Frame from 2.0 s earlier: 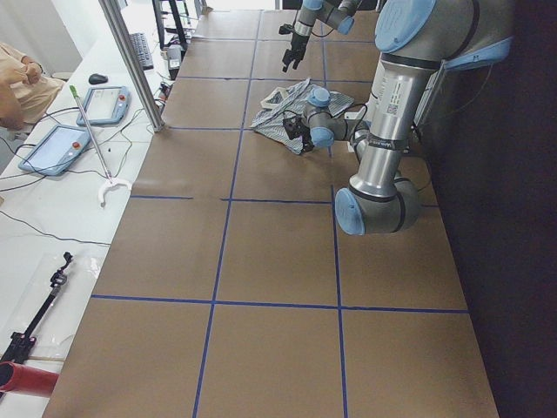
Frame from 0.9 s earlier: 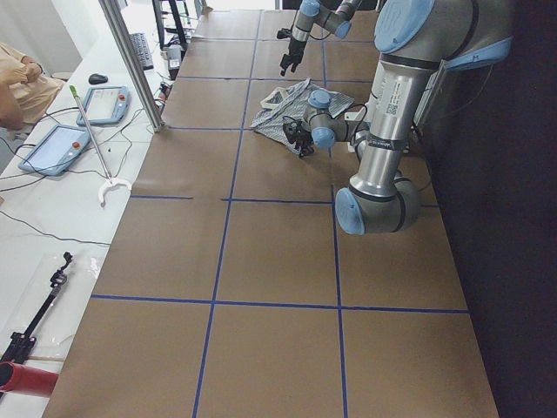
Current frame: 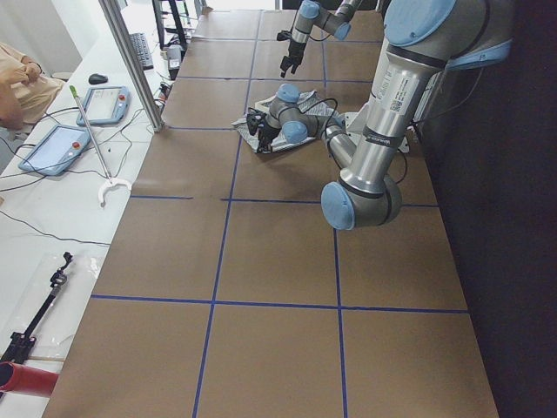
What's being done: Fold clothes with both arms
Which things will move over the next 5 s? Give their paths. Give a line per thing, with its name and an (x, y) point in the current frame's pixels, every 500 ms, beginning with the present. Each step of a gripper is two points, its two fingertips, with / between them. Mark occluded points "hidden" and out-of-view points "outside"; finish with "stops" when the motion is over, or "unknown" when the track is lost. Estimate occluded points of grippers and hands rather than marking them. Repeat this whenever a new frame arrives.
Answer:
striped shirt: (285, 123) (274, 129) (263, 135) stops
robot's left gripper: (244, 153)/(244, 152) (208, 153)/(208, 153) (212, 155)/(211, 146) (219, 157)/(218, 148) (220, 157)/(219, 147) (221, 157)/(220, 147) (221, 157)/(220, 147) (221, 156)/(220, 146) (221, 156)/(220, 146) (221, 156)/(220, 146) (232, 147)/(230, 137)
robot's right gripper: (283, 80)/(293, 77) (281, 82)/(290, 79) (274, 92)/(284, 89) (280, 112)/(285, 103) (292, 122)/(294, 109) (295, 122)/(299, 110) (293, 119)/(302, 114) (295, 119)/(305, 115) (298, 120)/(307, 116) (303, 119)/(305, 118) (307, 116)/(308, 116)

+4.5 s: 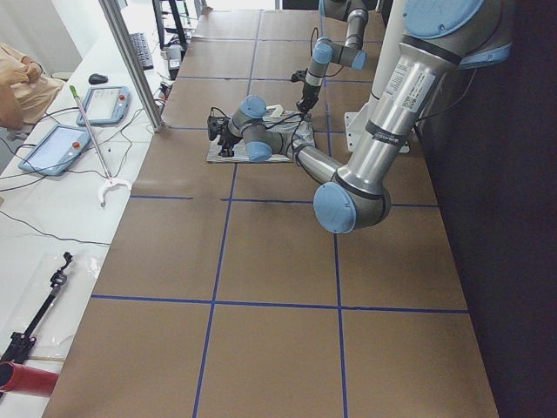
striped shirt: (263, 135) (265, 135) (268, 134) (269, 134) (269, 134) (269, 134) (270, 132) (272, 130) (273, 128) (267, 128) (261, 128)
robot's left gripper: (221, 156)/(220, 146) (229, 149)/(227, 139) (280, 140)/(277, 130) (315, 151)/(310, 142) (322, 159)/(317, 150) (323, 160)/(318, 152) (326, 159)/(323, 154) (326, 153)/(326, 152) (323, 129)/(323, 129) (278, 120)/(278, 120) (253, 131)/(253, 131)
robot's right gripper: (302, 119)/(305, 118) (307, 117)/(307, 116) (310, 113)/(311, 113) (312, 113)/(312, 113) (312, 113)/(312, 112) (312, 112)/(312, 112) (312, 113)/(313, 112) (313, 112)/(313, 112) (319, 98)/(319, 98) (287, 90)/(288, 90) (254, 100)/(255, 99)

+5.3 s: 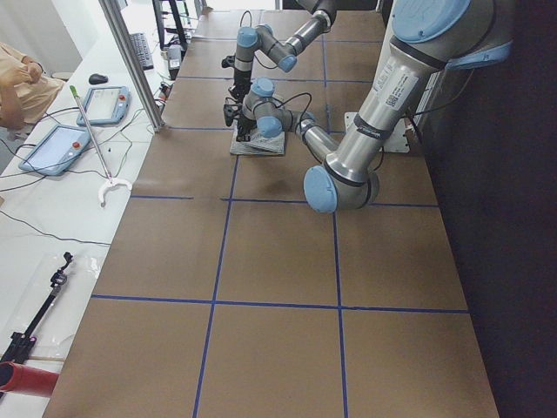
robot's left gripper: (235, 143)/(235, 142) (220, 146)/(219, 136) (226, 134)/(226, 134) (220, 141)/(220, 141) (219, 142)/(219, 142) (219, 142)/(219, 142) (219, 142)/(219, 142) (226, 139)/(226, 138) (249, 130)/(249, 130) (256, 134)/(256, 134) (247, 136)/(247, 136)
robot's right gripper: (236, 107)/(239, 106) (218, 102)/(231, 97) (231, 107)/(243, 102) (248, 111)/(249, 111) (259, 117)/(259, 117) (254, 116)/(254, 116) (231, 109)/(231, 109) (221, 96)/(221, 96) (221, 80)/(221, 80) (224, 78)/(224, 78) (225, 78)/(225, 78)

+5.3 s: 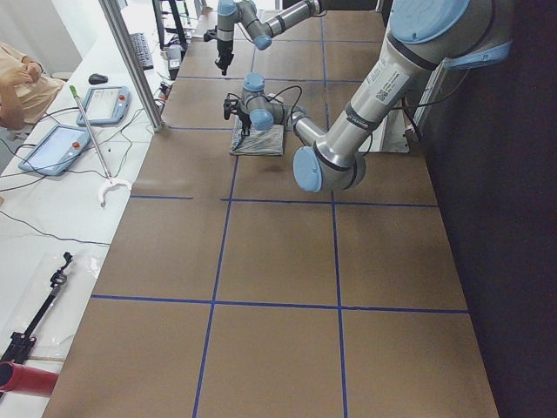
robot's left gripper: (234, 138)/(234, 137) (203, 138)/(203, 138) (190, 152)/(190, 152) (169, 179)/(169, 178) (182, 204)/(182, 204) (216, 236)/(217, 230) (226, 260)/(232, 232) (226, 259)/(232, 230) (221, 253)/(229, 224) (216, 243)/(226, 215) (212, 236)/(225, 209)
robot's right gripper: (225, 78)/(225, 78) (225, 77)/(225, 77) (224, 60)/(224, 60) (232, 29)/(232, 29) (256, 16)/(256, 16) (265, 13)/(265, 13) (267, 10)/(267, 6) (268, 12)/(268, 5) (267, 15)/(267, 8) (267, 15)/(267, 9) (267, 11)/(267, 5)

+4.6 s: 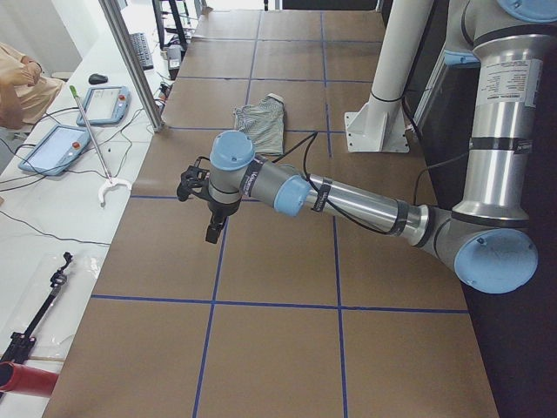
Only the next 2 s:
robot's left gripper: (214, 240)/(225, 213) (213, 235)/(225, 208) (225, 226)/(237, 200) (241, 224)/(252, 197) (252, 230)/(261, 202)
robot's right gripper: (267, 15)/(267, 9) (268, 10)/(268, 5) (271, 8)/(271, 3) (281, 10)/(282, 4) (278, 7)/(278, 1)

